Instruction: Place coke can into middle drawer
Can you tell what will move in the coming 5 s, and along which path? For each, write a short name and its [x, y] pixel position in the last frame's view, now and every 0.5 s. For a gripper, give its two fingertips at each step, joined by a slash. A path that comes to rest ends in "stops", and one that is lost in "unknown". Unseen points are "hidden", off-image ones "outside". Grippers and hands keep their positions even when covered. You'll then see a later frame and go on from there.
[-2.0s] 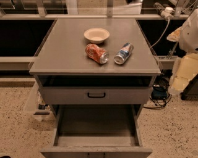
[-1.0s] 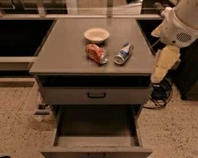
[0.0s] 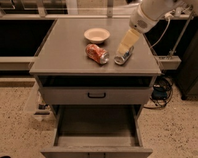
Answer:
red coke can: [97, 54] [97, 54] [97, 54] [97, 54] [97, 54] [97, 55] [96, 56] [97, 56] [97, 56] [98, 58] [95, 57]
robot gripper: [119, 56]/[122, 48] [104, 55]/[108, 46] [89, 54]/[94, 45] [85, 57]/[91, 48] [84, 62]/[91, 50] [85, 64]/[91, 53] [87, 61]/[90, 55] [87, 61]/[90, 55] [88, 62]/[91, 55] [88, 63]/[91, 57] [82, 60]/[85, 54]

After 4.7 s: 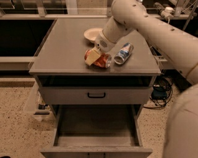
red coke can: [98, 59] [92, 57] [100, 76] [113, 100] [124, 115] [125, 117] [122, 126] [115, 129] [111, 130] [111, 130] [109, 129]
robot gripper: [88, 64]/[91, 57] [77, 58]/[81, 52] [83, 74]/[86, 68] [97, 95]/[99, 89] [109, 110]/[110, 104] [110, 111]/[111, 106] [109, 119]/[110, 115] [105, 124]/[106, 119] [102, 125]/[103, 121] [103, 125]/[104, 121] [101, 123]/[102, 123]

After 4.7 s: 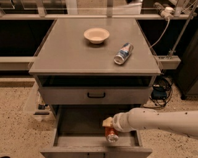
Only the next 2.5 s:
red coke can: [111, 130] [108, 129] [106, 130] [104, 131] stops
robot gripper: [103, 125]/[104, 121] [100, 122]/[101, 124] [98, 123]/[99, 126] [97, 125]/[99, 128] stops

